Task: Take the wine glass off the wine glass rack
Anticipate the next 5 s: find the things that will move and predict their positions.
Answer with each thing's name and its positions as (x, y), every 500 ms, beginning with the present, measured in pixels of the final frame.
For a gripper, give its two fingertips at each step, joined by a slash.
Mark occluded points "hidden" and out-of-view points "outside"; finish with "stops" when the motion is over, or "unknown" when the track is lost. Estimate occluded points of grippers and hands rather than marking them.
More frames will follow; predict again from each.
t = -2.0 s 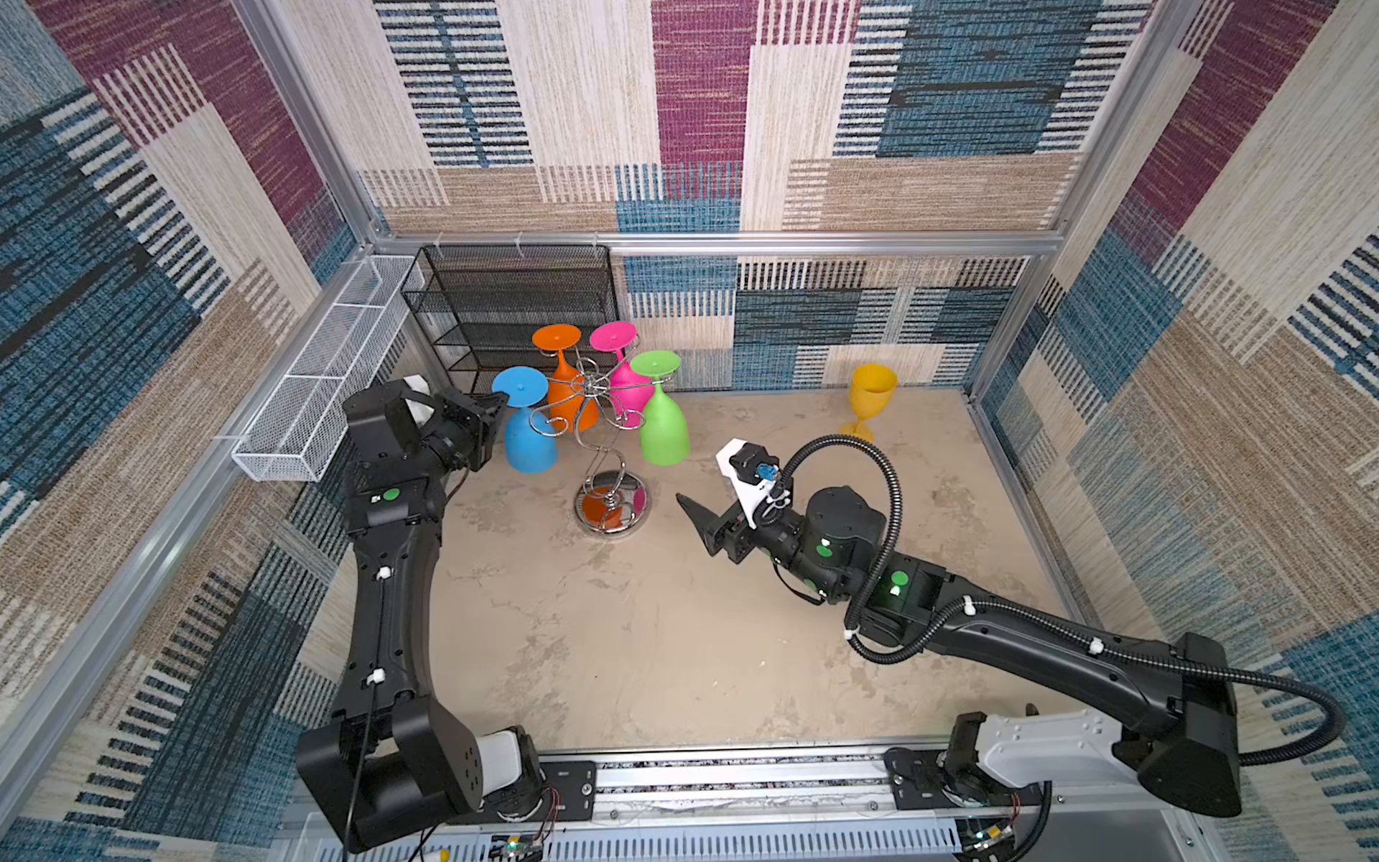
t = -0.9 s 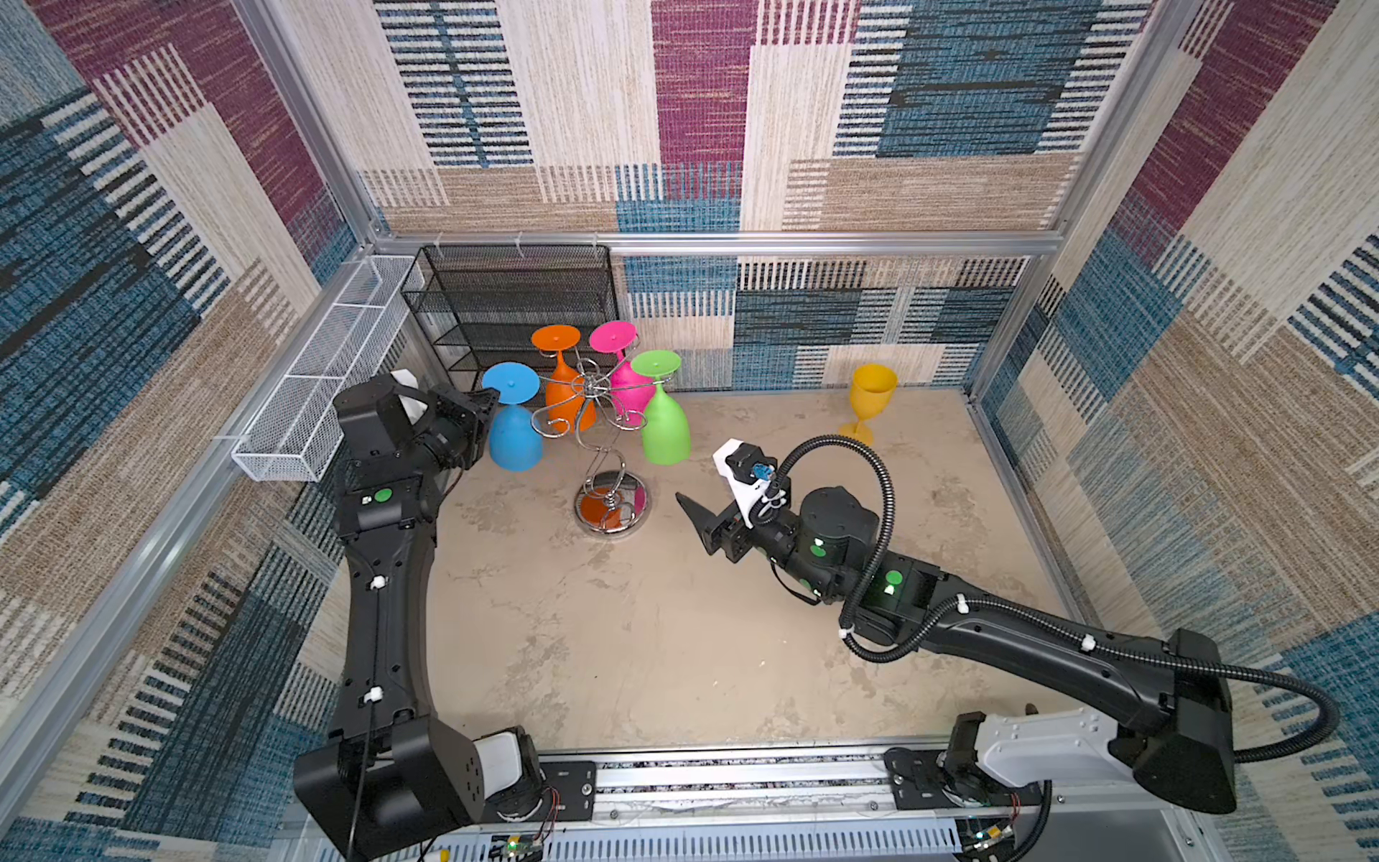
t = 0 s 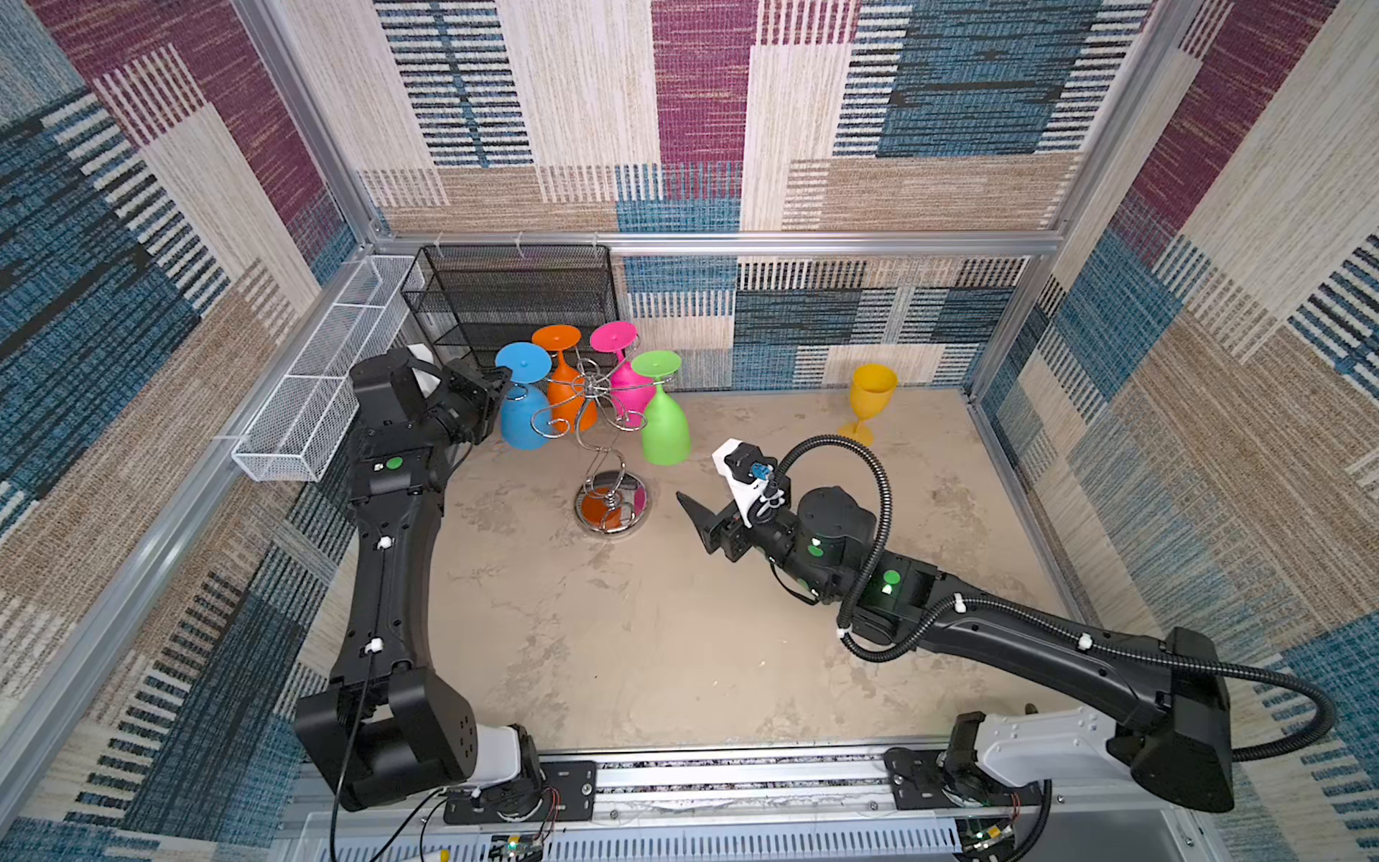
blue wine glass: (524, 401) (540, 409) (541, 416) (517, 433) (487, 414) (488, 367) (610, 310) (780, 353) (802, 390) (819, 401) (819, 409)
robot's left gripper: (509, 372)/(510, 370) (525, 383)/(525, 380) (524, 392)/(525, 389) (502, 408)/(503, 405) (473, 391)/(474, 388) (477, 340)/(479, 337) (608, 295)/(610, 293) (785, 346)/(788, 345) (809, 385)/(811, 385) (835, 416)/(838, 418) (834, 454)/(836, 457)
robot's right gripper: (678, 495)/(722, 457) (683, 494)/(726, 457) (686, 495)/(729, 457) (686, 495)/(729, 459) (683, 498)/(726, 462) (688, 499)/(732, 467) (765, 454)/(812, 443) (846, 436)/(881, 440) (876, 429)/(899, 435) (913, 416)/(923, 441) (916, 423)/(917, 455)

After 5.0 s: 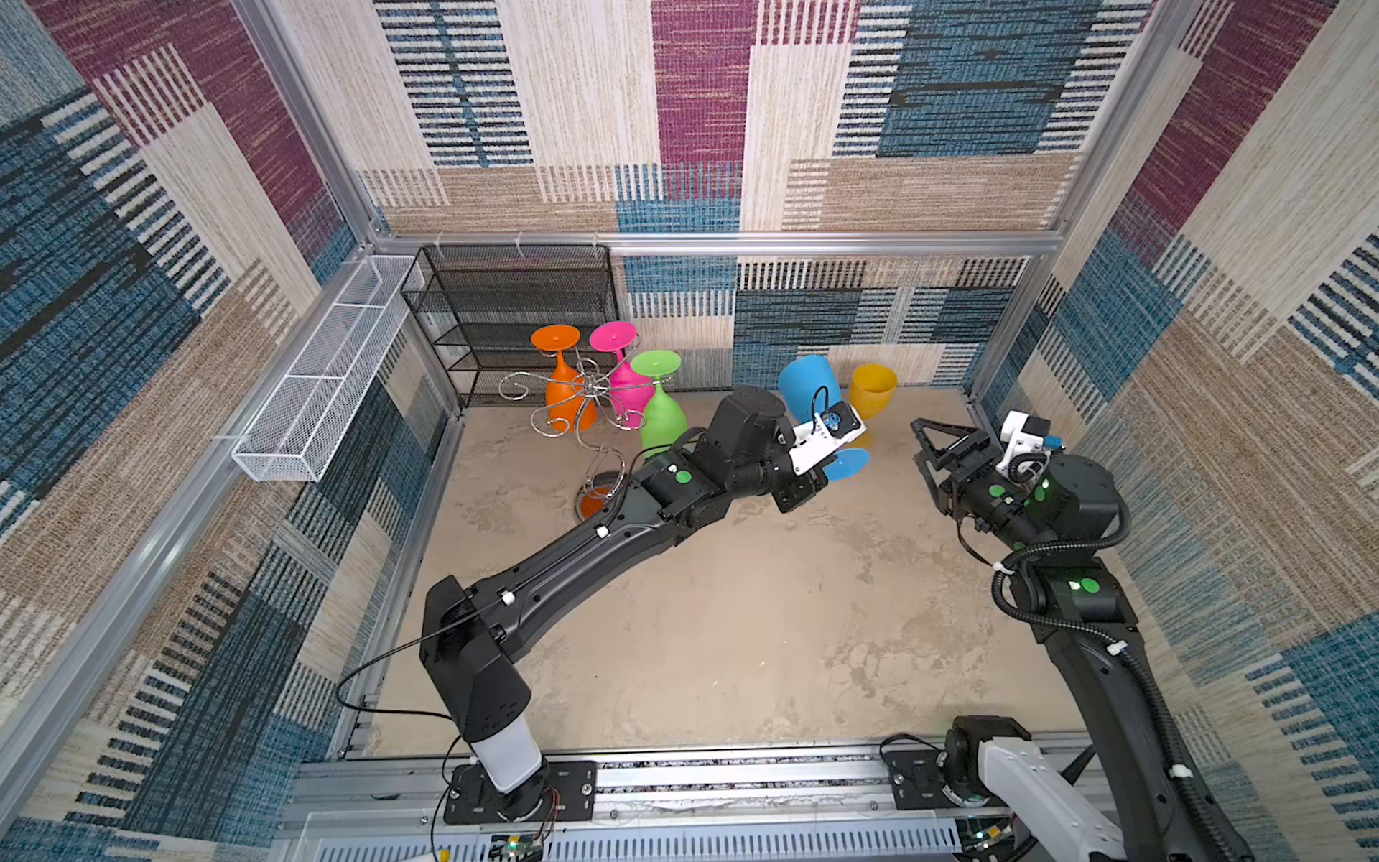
blue wine glass: (819, 409) (827, 401) (840, 401) (851, 404) (861, 407) (859, 409) (862, 411) (875, 404) (890, 401) (897, 413) (893, 424)
robot's left gripper: (833, 455)/(835, 459) (834, 461)/(835, 464) (844, 463)/(845, 466) (852, 469)/(852, 472) (861, 471)/(862, 473) (865, 478)/(865, 481) (860, 470)/(864, 488) (836, 442)/(856, 487) (817, 416)/(846, 463) (840, 419)/(858, 466) (846, 408)/(861, 452)
robot's right gripper: (916, 422)/(918, 453) (903, 433)/(904, 466) (890, 448)/(890, 480) (884, 454)/(884, 479) (881, 458)/(881, 477) (885, 460)/(885, 463) (893, 458)/(893, 459) (910, 448)/(909, 450) (936, 440)/(936, 441) (949, 451)/(950, 453) (948, 457)/(949, 458)

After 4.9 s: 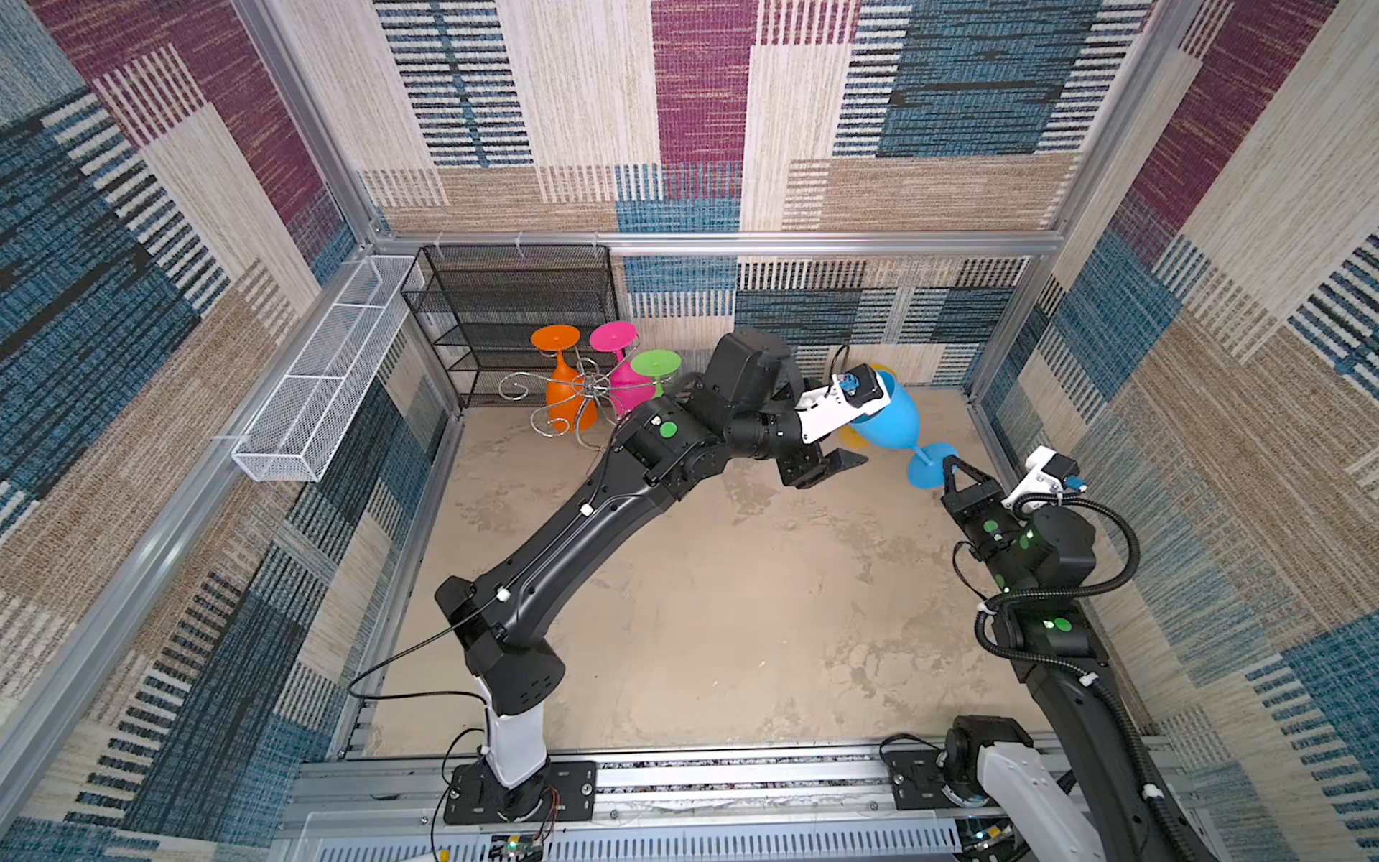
blue wine glass: (894, 422) (890, 429) (890, 432) (881, 421) (834, 409) (789, 417) (769, 432) (751, 446) (739, 454) stops
robot's left gripper: (847, 413)/(863, 458) (857, 416)/(869, 453) (868, 431)/(873, 443) (870, 436)/(871, 439) (819, 413)/(821, 415) (792, 432)/(793, 434) (773, 453)/(774, 455) (761, 464)/(762, 466) (754, 472)/(755, 474) (748, 461)/(754, 470) (749, 445)/(758, 459)
robot's right gripper: (947, 458)/(948, 459) (949, 458)/(950, 458) (949, 459)/(950, 459) (946, 450)/(960, 463) (949, 422)/(977, 445) (945, 432)/(973, 455) (935, 440)/(961, 462) stops

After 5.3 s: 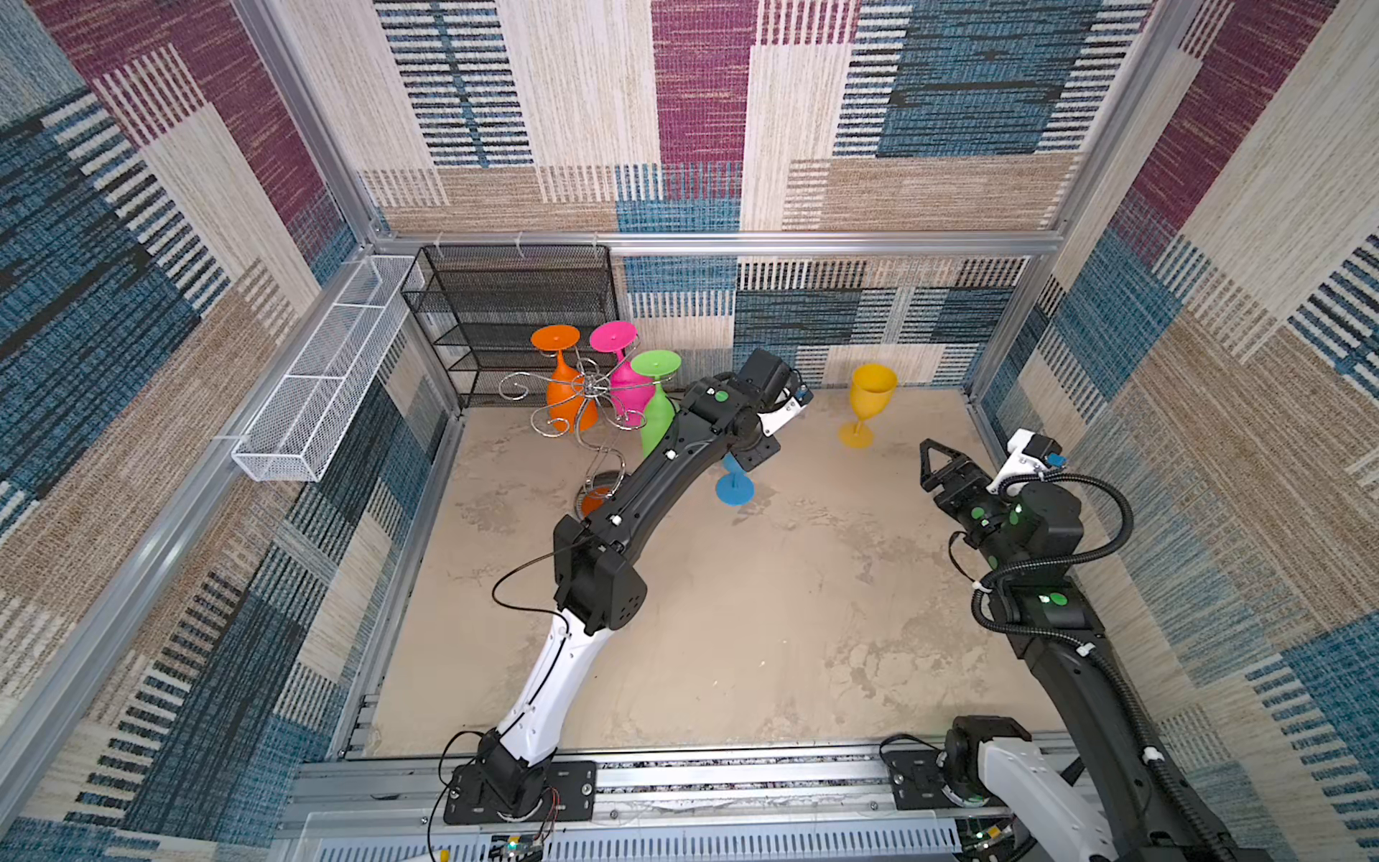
green wine glass: (662, 412) (662, 412) (662, 412) (662, 412) (662, 412) (662, 412) (662, 418) (655, 434) (643, 445) stops
pink wine glass: (625, 379) (625, 379) (625, 379) (625, 379) (625, 379) (626, 378) (632, 379) (646, 390) (656, 397) stops
orange wine glass: (569, 381) (569, 381) (569, 381) (569, 381) (569, 381) (569, 381) (575, 378) (593, 375) (606, 373) stops
robot's left gripper: (745, 430)/(761, 452) (743, 405)/(771, 444) (748, 407)/(781, 452) (731, 405)/(769, 454) (651, 390)/(709, 427) (575, 410)/(630, 424) (512, 448)/(564, 452) (492, 429)/(543, 426) (483, 418)/(532, 411) stops
robot's right gripper: (924, 443)/(952, 466) (926, 441)/(956, 465) (931, 439)/(964, 465) (915, 449)/(951, 471) (857, 440)/(891, 454) (764, 397)/(794, 409) (726, 402)/(757, 410) (726, 406)/(758, 414) (713, 405)/(743, 414) (687, 403)/(706, 422) (684, 405)/(696, 428)

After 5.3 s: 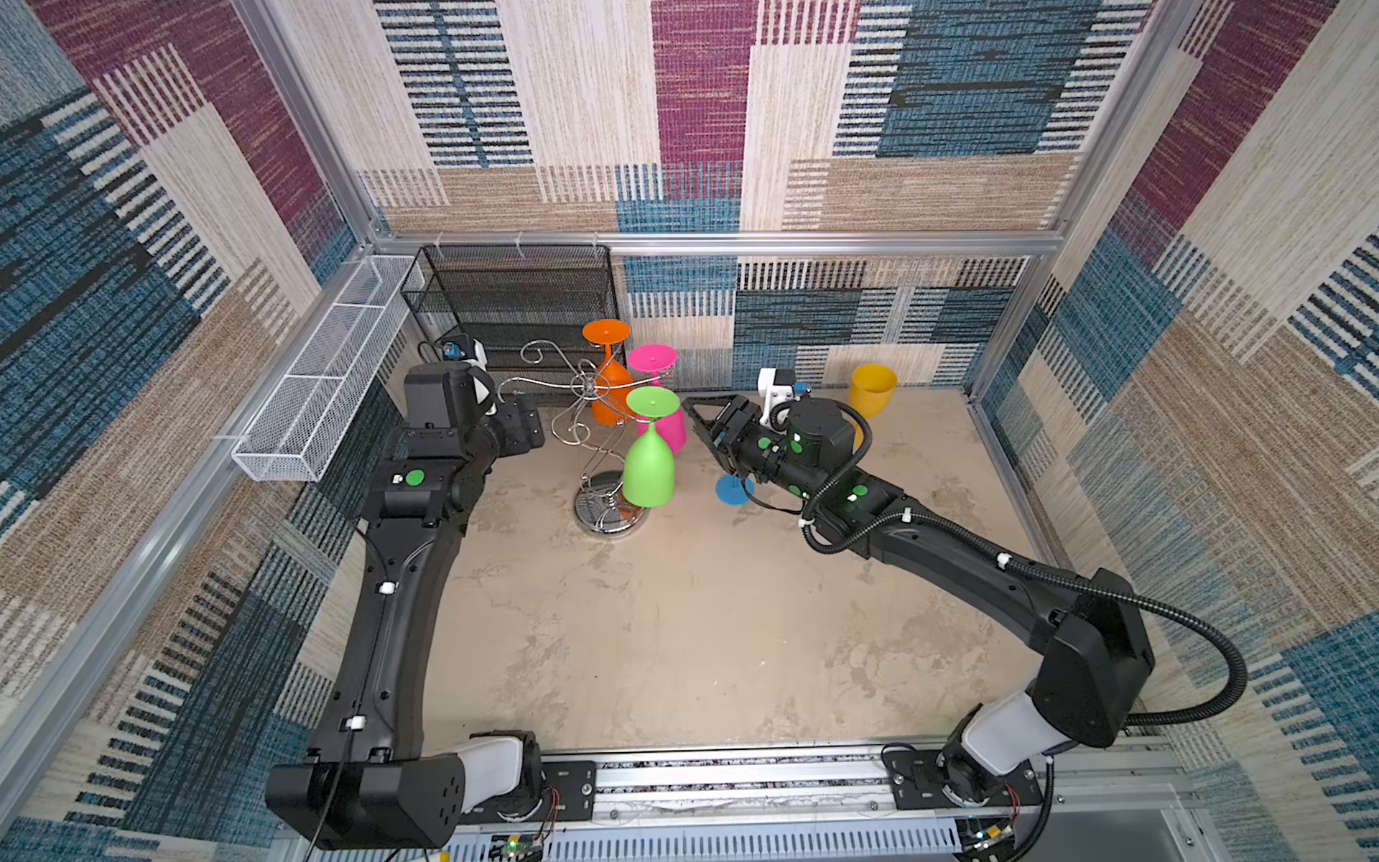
green wine glass: (649, 450) (650, 452) (651, 447) (653, 433) (653, 427) (645, 426) (637, 425) (629, 425) (644, 425) (659, 425) (685, 429)
robot's right gripper: (685, 402)/(695, 424) (671, 398)/(679, 417) (665, 401)/(670, 413) (666, 395)/(667, 397) (668, 389)/(669, 391) (658, 403)/(659, 404) (642, 400)/(643, 401) (641, 388)/(642, 390) (658, 387)/(659, 388) (672, 389)/(672, 391) (698, 397)/(698, 399)

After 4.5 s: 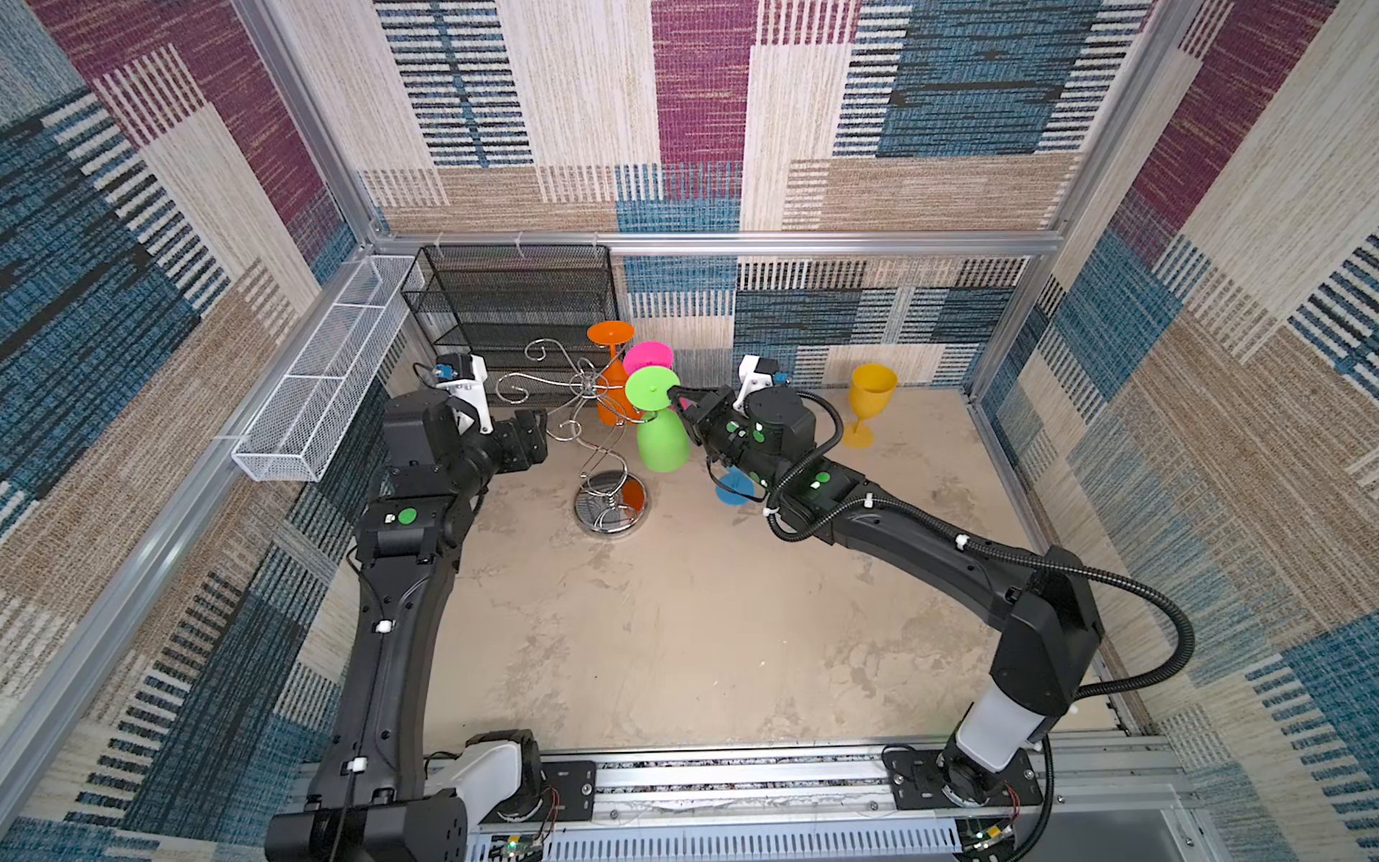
green wine glass: (659, 425) (685, 429) (711, 433) (745, 427) (777, 416) (782, 418) (783, 425) (785, 428) (788, 430) (780, 433) (761, 442)
pink wine glass: (657, 401) (655, 407) (662, 405) (662, 405) (664, 405) (662, 406) (659, 411) (659, 420) (659, 429) (657, 437) (657, 448)
orange wine glass: (616, 377) (618, 377) (618, 377) (618, 377) (618, 377) (618, 377) (622, 379) (631, 383) (641, 386) (652, 391) (657, 399)
robot's left gripper: (494, 420)/(544, 413) (494, 420)/(544, 413) (493, 419)/(547, 411) (473, 412)/(532, 402) (477, 411)/(537, 401) (522, 423)/(581, 420) (534, 454)/(593, 457) (501, 436)/(562, 441) (481, 436)/(541, 437) (475, 435)/(532, 429) (496, 457)/(549, 445)
robot's right gripper: (672, 389)/(672, 391) (698, 397)/(698, 399) (720, 408)/(721, 409) (748, 411)/(749, 412) (764, 420)/(766, 419) (755, 447)/(757, 445) (763, 455)/(765, 453) (771, 456)/(772, 454) (770, 458)/(772, 457) (760, 462)/(762, 460) (735, 479)/(737, 477)

